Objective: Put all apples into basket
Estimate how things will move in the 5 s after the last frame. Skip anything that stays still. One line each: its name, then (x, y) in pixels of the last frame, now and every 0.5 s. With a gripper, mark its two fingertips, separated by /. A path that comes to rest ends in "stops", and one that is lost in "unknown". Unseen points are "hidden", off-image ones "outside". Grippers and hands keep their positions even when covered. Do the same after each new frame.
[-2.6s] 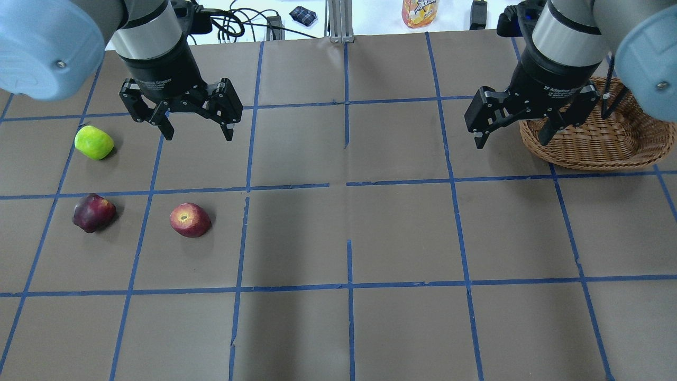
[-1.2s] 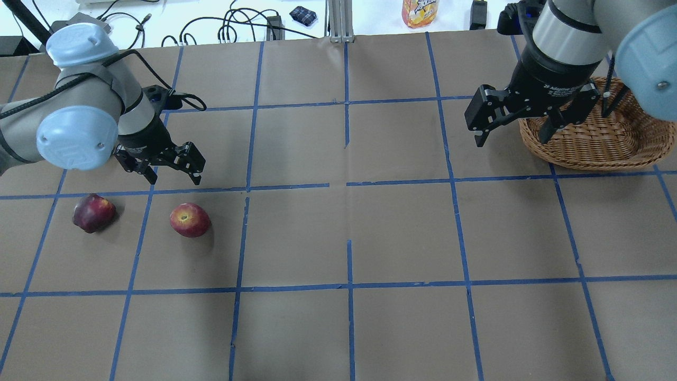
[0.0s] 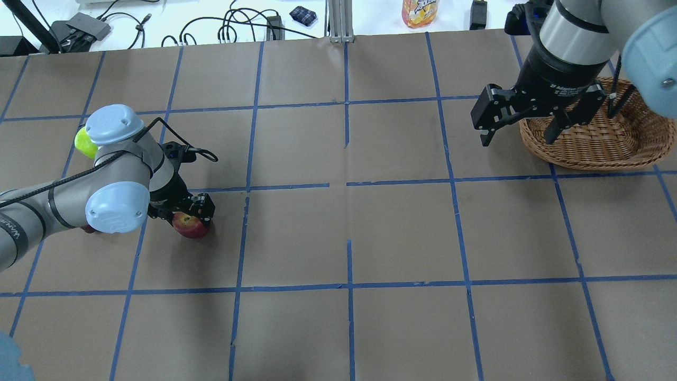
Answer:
red apple: (190, 221) (223, 200) (289, 195) (315, 201) (318, 202) (314, 200) (314, 200) (314, 200) (314, 200) (312, 198) (331, 176)
robot's left gripper: (178, 223)/(207, 223) (200, 198)/(230, 193) (280, 200)/(309, 192) (305, 208)/(334, 200) (278, 185)/(315, 178) (169, 154)/(206, 154) (91, 159)/(120, 169) (83, 178)/(108, 192) (82, 191)/(106, 205) (84, 191)/(108, 204) (96, 198)/(119, 210)
robot's right gripper: (486, 142)/(544, 140) (493, 137)/(551, 137) (492, 142)/(549, 141) (470, 136)/(521, 137) (419, 130)/(466, 133) (375, 139)/(420, 146) (323, 164)/(363, 174) (299, 190)/(337, 201) (297, 193)/(333, 204) (299, 190)/(331, 200) (311, 171)/(342, 179)

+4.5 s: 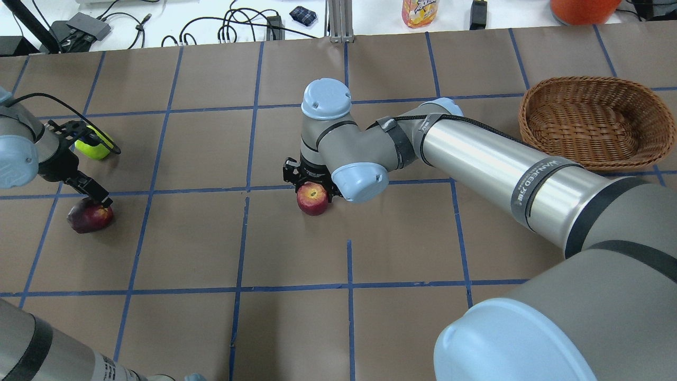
red apple: (312, 198) (330, 176) (417, 146) (522, 126) (586, 121) (631, 121) (639, 130) stops
dark red apple: (90, 216) (91, 217) (89, 222) (87, 222) (86, 216) (99, 200) (200, 177) (299, 164) (327, 172) (331, 186) (329, 185)
robot's left gripper: (84, 191)/(108, 204) (96, 198)/(118, 210) (94, 207)/(117, 218) (89, 213)/(107, 229) (82, 219)/(99, 237) (89, 198)/(108, 211) (197, 176)/(226, 178) (288, 171)/(318, 164) (314, 176)/(344, 169) (315, 187)/(349, 179) (288, 151)/(325, 140)
robot's right gripper: (299, 190)/(331, 200) (310, 172)/(341, 180) (396, 136)/(430, 144) (515, 121)/(552, 123) (587, 113)/(622, 111) (612, 119)/(646, 115) (621, 126)/(654, 123) (620, 123)/(661, 120) (615, 109)/(659, 108) (564, 94)/(610, 93) (502, 93)/(549, 90)

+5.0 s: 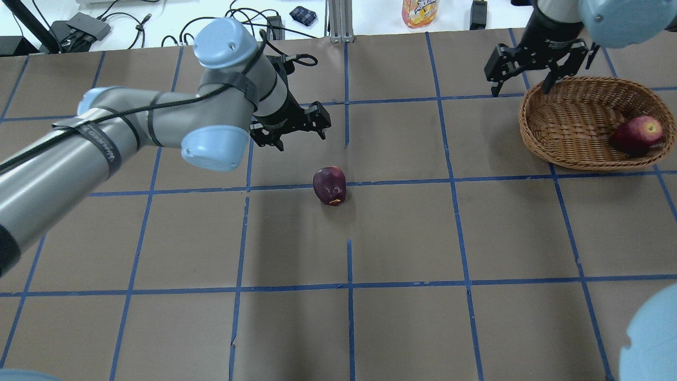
dark red apple: (329, 185) (329, 185) (329, 185) (329, 185) (329, 185) (329, 185) (357, 168) (392, 148) (529, 116) (606, 108) (611, 114)
robot's left gripper: (284, 148)/(321, 137) (206, 141)/(244, 141) (158, 160)/(196, 165) (138, 170)/(173, 175) (128, 182)/(160, 188) (126, 182)/(158, 190) (127, 187)/(158, 195) (126, 185)/(157, 194) (114, 162)/(146, 171) (90, 123)/(123, 133) (67, 121)/(99, 132)
robot's right gripper: (495, 94)/(542, 91) (396, 119)/(441, 116) (341, 141)/(383, 139) (313, 163)/(352, 164) (314, 177)/(352, 177) (313, 182)/(349, 183) (316, 179)/(346, 179) (367, 146)/(401, 148) (509, 111)/(546, 113) (584, 106)/(620, 102) (593, 115)/(627, 110)

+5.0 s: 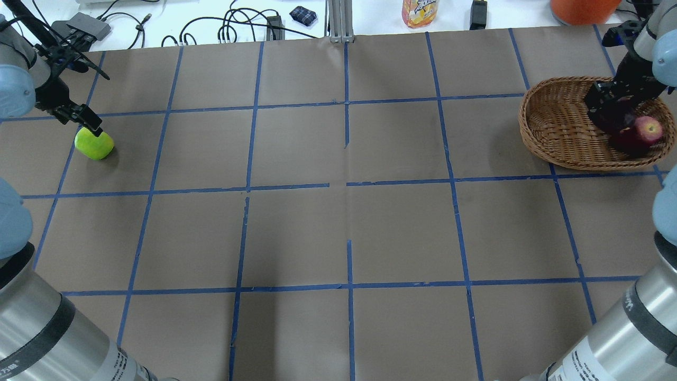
dark red apple: (611, 114) (607, 120) (599, 132) (600, 142) stops
green apple: (94, 142) (94, 142) (94, 142) (94, 141) (103, 139) (156, 133) (219, 132) (297, 144) (328, 154) (335, 160) (331, 160)
robot's left gripper: (67, 121)/(98, 133) (67, 127)/(96, 138) (74, 132)/(102, 143) (83, 139)/(110, 149) (85, 136)/(110, 144) (127, 120)/(156, 126) (212, 133)/(245, 133) (285, 148)/(318, 141) (317, 162)/(349, 154) (306, 152)/(341, 142) (243, 119)/(281, 108)
robot's right gripper: (593, 116)/(626, 111) (589, 121)/(621, 117) (587, 121)/(627, 116) (577, 108)/(619, 103) (535, 98)/(579, 96) (526, 98)/(570, 97) (503, 98)/(548, 97) (490, 100)/(535, 100) (476, 106)/(522, 106) (458, 108)/(503, 109) (416, 114)/(461, 117)

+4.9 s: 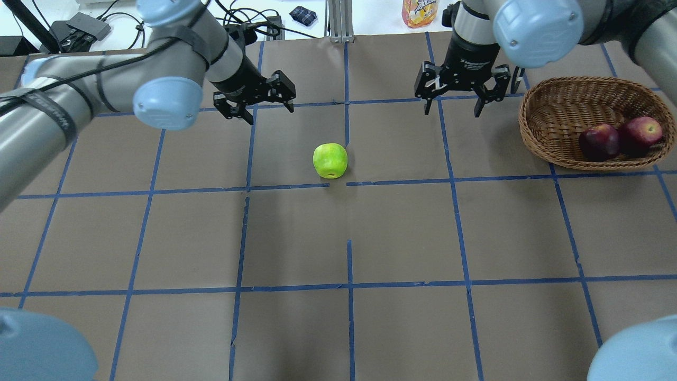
green apple: (330, 160) (334, 161) (334, 161) (334, 161) (333, 161) (334, 159) (358, 143) (461, 114) (535, 110) (567, 114) (566, 115)
robot's left gripper: (255, 122)/(292, 110) (204, 127)/(248, 121) (173, 110)/(222, 105) (154, 112)/(206, 106) (142, 98)/(196, 92) (144, 108)/(198, 103) (139, 121)/(194, 116) (141, 114)/(195, 109) (142, 111)/(196, 106) stops
robot's right gripper: (428, 112)/(474, 115) (364, 128)/(406, 135) (327, 139)/(365, 149) (317, 147)/(353, 158) (318, 157)/(352, 167) (319, 158)/(350, 168) (345, 138)/(378, 148) (441, 112)/(480, 119) (522, 112)/(562, 115) (544, 116)/(582, 116) (545, 117)/(582, 116)

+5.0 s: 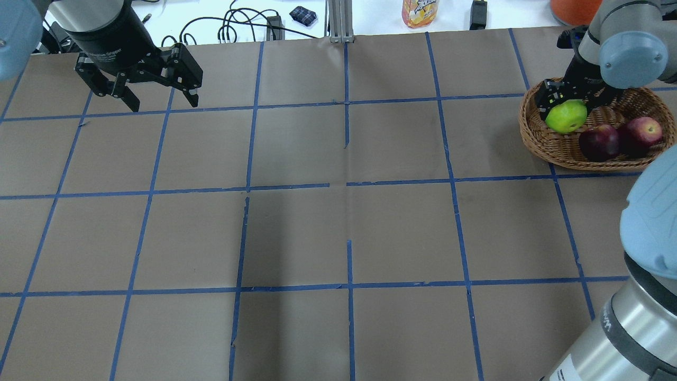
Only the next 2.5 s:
green apple: (566, 115) (566, 127) (553, 126) stops
robot's right gripper: (545, 117)/(582, 116) (546, 114)/(587, 114) (520, 103)/(567, 102) (467, 118)/(523, 114) (473, 126)/(530, 122) (486, 126)/(546, 128)

